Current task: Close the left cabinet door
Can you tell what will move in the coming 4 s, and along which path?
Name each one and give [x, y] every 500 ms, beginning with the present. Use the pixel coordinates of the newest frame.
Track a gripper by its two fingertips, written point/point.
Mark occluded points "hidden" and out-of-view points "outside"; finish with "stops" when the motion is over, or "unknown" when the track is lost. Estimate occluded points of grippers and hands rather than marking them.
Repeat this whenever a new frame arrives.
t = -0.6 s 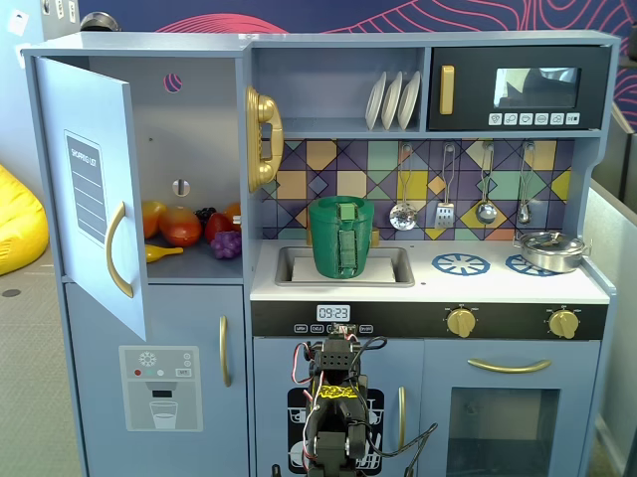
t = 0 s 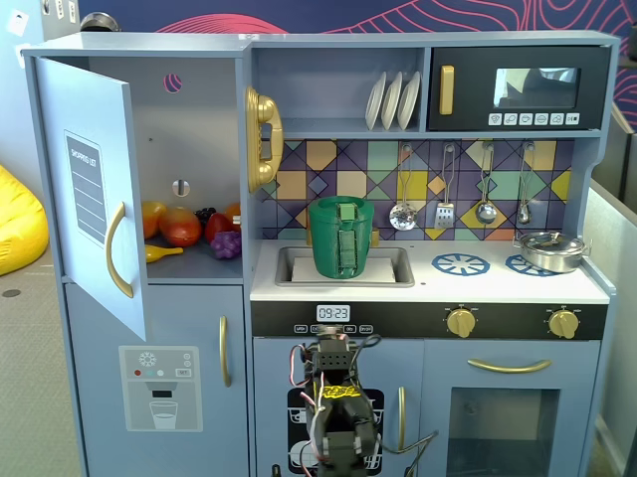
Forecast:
blue cabinet door with shopping list: [92, 192] [92, 192] [93, 192] [93, 192] [104, 189] [129, 178] [142, 169] stops
black robot gripper: [326, 344]/[326, 354] [217, 362]/[216, 374] [108, 380]/[105, 394] [71, 342]/[65, 356] [72, 305]/[65, 318] [134, 270]/[126, 280] [200, 273]/[190, 281] [262, 314]/[257, 326] [318, 333]/[317, 343]

